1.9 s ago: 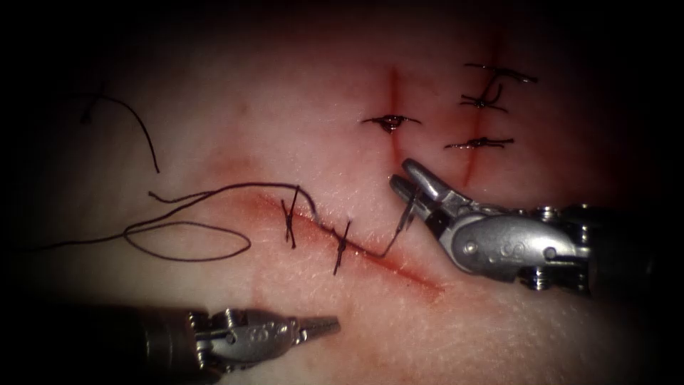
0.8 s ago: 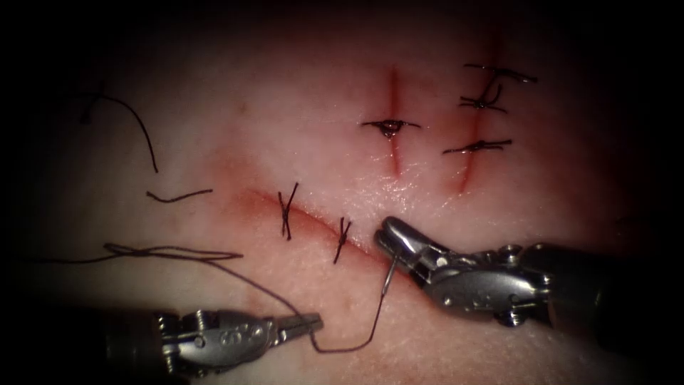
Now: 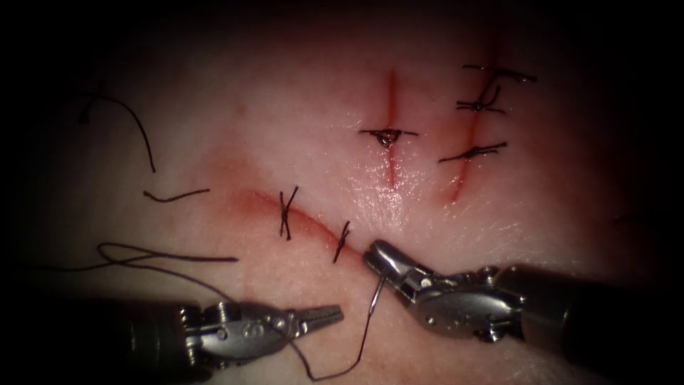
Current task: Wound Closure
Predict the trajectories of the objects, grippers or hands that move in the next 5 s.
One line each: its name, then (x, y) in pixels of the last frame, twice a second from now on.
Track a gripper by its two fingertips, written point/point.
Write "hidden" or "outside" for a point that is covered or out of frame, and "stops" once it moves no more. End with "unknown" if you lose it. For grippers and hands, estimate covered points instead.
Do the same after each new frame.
curved suture needle: (379, 286) (375, 287) (361, 284) (378, 294) (395, 296) (387, 278) (379, 273) (385, 273) (383, 274) (384, 275) (387, 281)
long black suture thread: (210, 284) (208, 282) (203, 276) (221, 290) (224, 294) (207, 281) (203, 278) stops
left gripper: (340, 308)/(342, 317) (347, 286)/(349, 294) (361, 277)/(362, 284) (362, 283)/(363, 290) (358, 285)/(360, 293) (356, 289)/(358, 297) (353, 294)/(355, 300) (347, 296)/(349, 304) (348, 298)/(351, 305) (347, 300)/(349, 308) (343, 303)/(345, 310)
right gripper: (374, 244)/(366, 257) (371, 246)/(360, 260) (361, 241)/(348, 256) (365, 248)/(356, 261) (389, 255)/(374, 283) (396, 252)/(382, 302) (388, 243)/(390, 288) (385, 230)/(388, 272) (364, 240)/(370, 275) (365, 246)/(365, 261) (376, 252)/(373, 267)

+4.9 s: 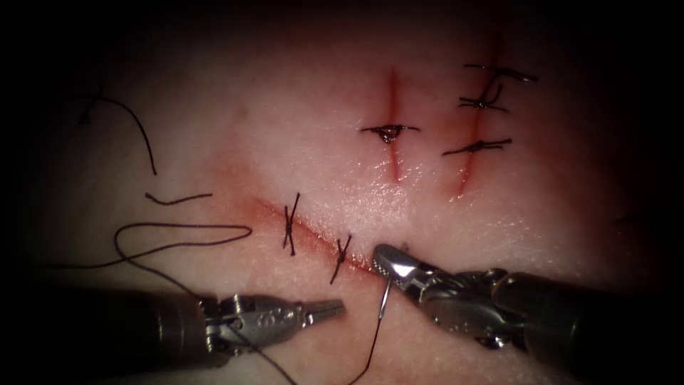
curved suture needle: (388, 280) (382, 287) (384, 283) (387, 282) (410, 276) (425, 256) (426, 229) (424, 210) (416, 220) (404, 255) (394, 260)
long black suture thread: (203, 276) (203, 275) (203, 272) (204, 266) (219, 257) (226, 230) (222, 192) (220, 158) (217, 157) (219, 160) (203, 165)
left gripper: (343, 303)/(345, 310) (342, 304)/(344, 311) (343, 304)/(345, 311) (343, 304)/(345, 311) (355, 303)/(357, 311) (368, 304)/(370, 312) (375, 307)/(377, 315) (381, 309)/(383, 318) (379, 311)/(382, 320) (375, 313)/(377, 322) (371, 312)/(373, 320)
right gripper: (377, 250)/(374, 265) (370, 257)/(367, 272) (376, 250)/(371, 265) (382, 248)/(376, 263) (404, 240)/(396, 256) (415, 222)/(408, 238) (413, 201)/(407, 215) (410, 183)/(405, 197) (400, 184)/(393, 198) (402, 216)/(394, 228) (401, 203)/(387, 232)

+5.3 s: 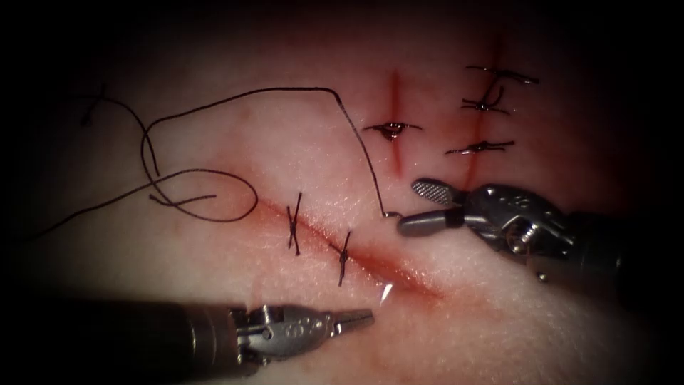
curved suture needle: (394, 260) (395, 260) (395, 248) (374, 273) (379, 270) (384, 268) (387, 269) (389, 270) (390, 269) (390, 288) (389, 308)
long black suture thread: (203, 165) (203, 165) (214, 160) (211, 166) (218, 161) (225, 157) (228, 156) (230, 157) (233, 160) (239, 171) (245, 181)
left gripper: (371, 312)/(373, 320) (371, 312)/(373, 320) (369, 313)/(371, 322) (356, 314)/(358, 323) (348, 290)/(343, 323) (340, 265)/(328, 324) (363, 267)/(348, 322) (386, 277)/(372, 316) (380, 291)/(376, 306) (378, 314)/(372, 332) (375, 337)/(368, 358)
right gripper: (413, 185)/(398, 227) (393, 188)/(375, 240) (393, 187)/(383, 201) (374, 213)/(367, 222) (408, 207)/(403, 228) (441, 200)/(440, 233) (441, 206)/(441, 243) (434, 215)/(434, 253) (431, 222)/(430, 259) (437, 223)/(436, 267) (443, 225)/(443, 274)

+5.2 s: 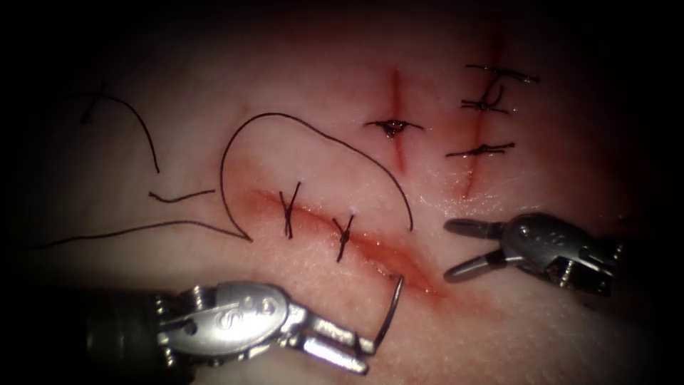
curved suture needle: (389, 315) (371, 202) (383, 172) (399, 216) (401, 235) (405, 237) (409, 239) (415, 244) (432, 244) (441, 238) (427, 245)
long black suture thread: (248, 185) (281, 180) (292, 183) (292, 189) (293, 190) (294, 190) (294, 190) (295, 190) (300, 188) (304, 188) (297, 191)
left gripper: (374, 346)/(367, 369) (380, 242)/(376, 267) (397, 223)/(394, 246) (411, 275)/(408, 294) (415, 294)/(412, 310) (419, 295)/(416, 312) (422, 297)/(419, 314) (415, 272)/(411, 329) (388, 248)/(385, 321) (366, 270)/(367, 279) (365, 265)/(368, 276)
right gripper: (446, 226)/(446, 277) (450, 239)/(449, 270) (452, 225)/(453, 253) (441, 210)/(443, 233) (411, 225)/(408, 246) (389, 233)/(386, 251) (382, 230)/(380, 247) (386, 224)/(383, 237) (403, 214)/(401, 221) (417, 200)/(414, 208) (411, 194)/(405, 205)

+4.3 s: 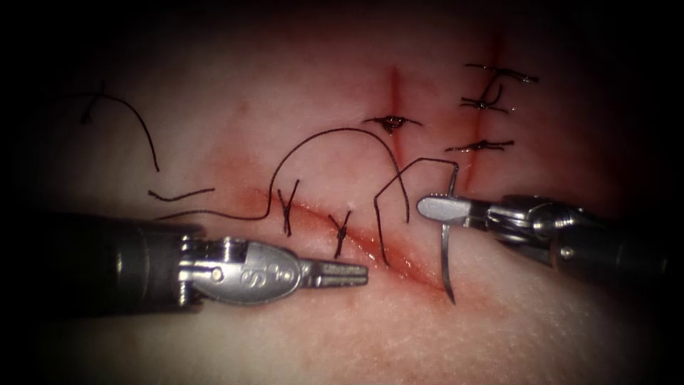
curved suture needle: (447, 235) (432, 242) (418, 250) (404, 257) (399, 253) (393, 249) (378, 255) (398, 247) (405, 238) (402, 233) (394, 230)
long black suture thread: (307, 187) (300, 190) (293, 192) (286, 195) (282, 197) (278, 199) (276, 202) (280, 200) (276, 198) (272, 195) (270, 189)
left gripper: (367, 272)/(367, 280) (365, 267)/(368, 277) (364, 262)/(369, 275) (363, 257)/(370, 272) (364, 259)/(359, 278) (365, 262)/(347, 285) (365, 261)/(345, 286) (357, 236)/(346, 275) (357, 297)/(353, 323) (357, 340)/(357, 354) (353, 326)/(352, 339)
right gripper: (420, 202)/(418, 209) (413, 196)/(409, 206) (407, 191)/(399, 204) (400, 185)/(390, 201) (396, 190)/(385, 206) (393, 195)/(379, 211) (383, 222)/(369, 239) (391, 219)/(377, 232) (404, 199)/(390, 211) (408, 184)/(395, 195) (394, 183)/(384, 194)

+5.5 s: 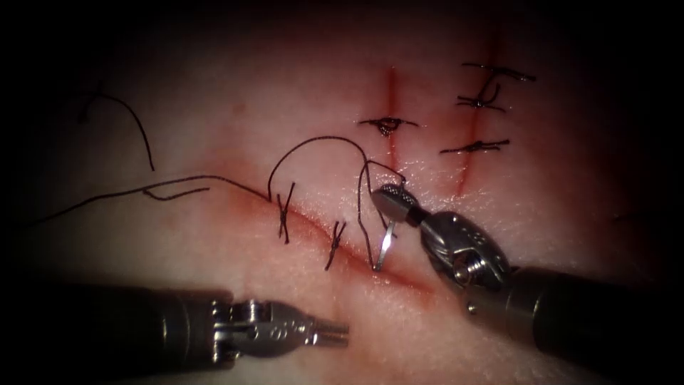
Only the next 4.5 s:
curved suture needle: (388, 229) (386, 235) (384, 253) (383, 267) (384, 275) (390, 286) (384, 296) (379, 245) (378, 232) (378, 232)
long black suture thread: (267, 186) (266, 187) (265, 199) (265, 211) (265, 218) (269, 223) (264, 224) (268, 204) stops
left gripper: (348, 329)/(347, 342) (345, 333)/(344, 345) (343, 339)/(342, 351) (340, 345)/(339, 357) (339, 348)/(338, 359) (338, 349)/(337, 360) (331, 347)/(330, 360) (337, 337)/(335, 351) (338, 330)/(335, 344) (337, 327)/(335, 345)
right gripper: (382, 188)/(373, 196) (377, 201)/(368, 207) (374, 217)/(365, 224) (371, 231)/(362, 237) (369, 241)/(361, 247) (381, 247)/(372, 253) (389, 250)/(372, 259) (323, 316)/(310, 330) (348, 298)/(330, 330) (370, 244)/(349, 278)

